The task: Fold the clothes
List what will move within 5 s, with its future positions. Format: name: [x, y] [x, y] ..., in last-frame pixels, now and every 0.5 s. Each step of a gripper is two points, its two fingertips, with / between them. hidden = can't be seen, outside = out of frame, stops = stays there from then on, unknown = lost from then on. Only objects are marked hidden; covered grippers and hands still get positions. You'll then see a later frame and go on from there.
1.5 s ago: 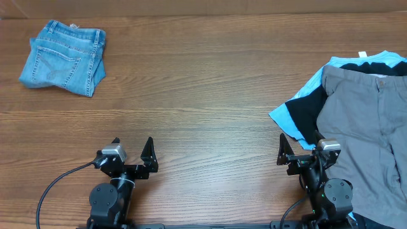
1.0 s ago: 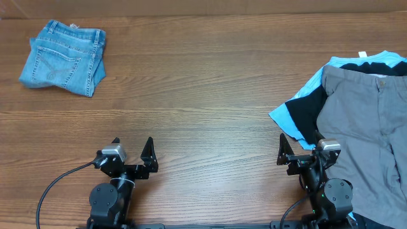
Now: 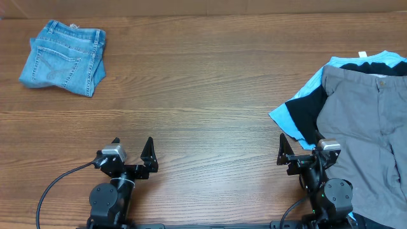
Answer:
robot's left gripper: [119, 139]/[150, 138] [119, 139]/[150, 138] [119, 139]/[150, 138] [119, 139]/[150, 138] [119, 139]/[150, 138] [119, 139]/[150, 138] [119, 139]/[150, 138] [111, 126]/[144, 129] [94, 104]/[134, 102] [106, 83]/[145, 78] [114, 87]/[151, 83]
robot's right gripper: [282, 135]/[314, 133] [282, 135]/[314, 133] [282, 135]/[314, 133] [282, 135]/[314, 133] [282, 135]/[314, 133] [282, 135]/[314, 133] [282, 135]/[314, 133] [286, 129]/[318, 122] [284, 122]/[316, 119] [283, 67]/[317, 72] [323, 76]/[346, 90]

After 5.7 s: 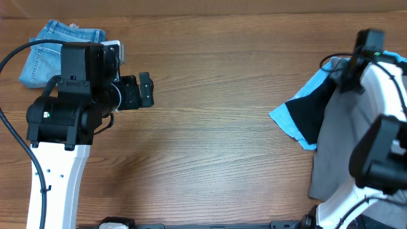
gray shorts: [370, 141] [320, 129] [287, 133] [281, 133] [279, 130] [278, 130] [261, 122] [192, 95] [189, 96] [188, 97] [199, 98]
robot's left gripper: [115, 90]/[152, 86] [103, 89]/[144, 86] [77, 74]/[125, 73] [172, 60]/[200, 70] [232, 66]/[250, 80] [238, 84]/[243, 88] [212, 75]/[212, 75] [113, 42]/[127, 43] [92, 40]/[120, 41] [62, 77]/[96, 73] [67, 90]/[97, 83]
robot's right gripper: [345, 79]/[345, 79] [295, 49]/[297, 49] [209, 96]/[244, 79] [288, 58]/[334, 64] [288, 75]/[334, 80] [288, 79]/[334, 84] [288, 80]/[334, 84] [282, 83]/[326, 89] [265, 100]/[294, 105] [250, 129]/[267, 132] [281, 111]/[289, 113]

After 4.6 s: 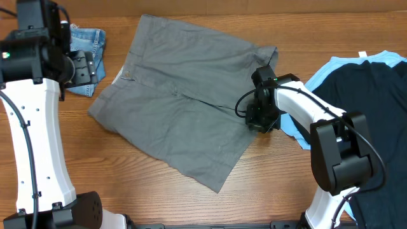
gray shorts: [188, 97] [202, 98] [207, 99] [207, 99] [208, 99] [208, 100] [209, 101] [202, 103] [200, 113] [194, 115] [193, 111]
robot's left gripper: [57, 81]/[91, 75] [71, 93]/[101, 86] [72, 104]/[105, 95] [102, 123]/[123, 115] [115, 136]/[128, 132] [123, 136]/[123, 136] [126, 144]/[126, 144] [112, 147]/[113, 146] [97, 161]/[97, 161] [92, 139]/[92, 138] [102, 105]/[108, 101]
robot's right gripper: [253, 129]/[259, 130] [285, 105]/[298, 107] [286, 84]/[308, 90] [283, 109]/[308, 119] [268, 138]/[289, 149] [263, 161]/[280, 173] [260, 175]/[265, 179] [275, 169]/[275, 169] [296, 155]/[296, 155] [284, 107]/[284, 107] [261, 73]/[265, 75]

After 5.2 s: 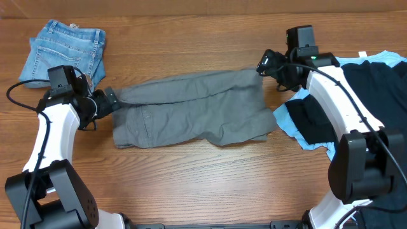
gray shorts: [195, 109] [195, 109] [195, 109] [195, 109] [196, 114] [156, 125] [188, 127] [200, 128] [201, 127] [202, 127] [210, 125]
robot's left gripper: [93, 117]/[118, 102] [91, 130]/[117, 115] [113, 123]/[130, 115] [117, 123]/[128, 119] [120, 135]/[121, 135] [96, 111]/[97, 111] [162, 109]/[162, 109] [193, 119]/[215, 123] [152, 106]/[178, 107] [145, 105]/[155, 104] [154, 126]/[175, 125]
robot's right gripper: [261, 67]/[286, 80] [275, 107]/[302, 120] [257, 115]/[278, 125] [256, 117]/[278, 127] [259, 120]/[277, 128] [240, 113]/[258, 117] [249, 114]/[270, 123] [253, 119]/[274, 129] [239, 105]/[257, 110] [198, 121]/[205, 119] [225, 130]/[232, 132]

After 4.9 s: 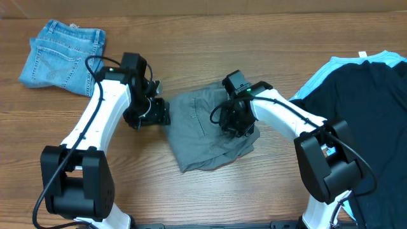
gray shorts: [210, 125] [211, 125] [212, 125] [173, 64] [90, 42] [68, 58] [66, 60] stops
robot's left gripper: [151, 125]/[170, 123] [165, 140]/[188, 137] [185, 134]/[186, 134] [163, 72]/[163, 72] [70, 46]/[71, 46] [42, 74]/[48, 71] [40, 94]/[54, 73] [88, 70]/[126, 77] [94, 139]/[140, 152] [91, 139]/[137, 150] [90, 139]/[137, 150]
robot's right gripper: [225, 130]/[232, 132] [225, 130]/[232, 132] [228, 132]/[232, 133] [241, 94]/[246, 95] [245, 99]/[250, 101] [247, 105]/[252, 107] [248, 107]/[254, 109] [268, 89]/[287, 90] [288, 106]/[327, 103] [288, 107]/[328, 104] [306, 118]/[348, 113]

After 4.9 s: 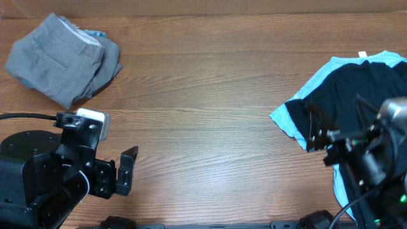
robot's left gripper: [91, 139]/[137, 150] [90, 139]/[137, 150] [91, 139]/[137, 150] [91, 139]/[137, 150] [91, 139]/[137, 150] [82, 113]/[130, 120] [104, 127]/[143, 133] [118, 134]/[152, 140] stops
robot's right gripper: [310, 109]/[354, 103] [297, 130]/[334, 126] [280, 133]/[312, 129] stops

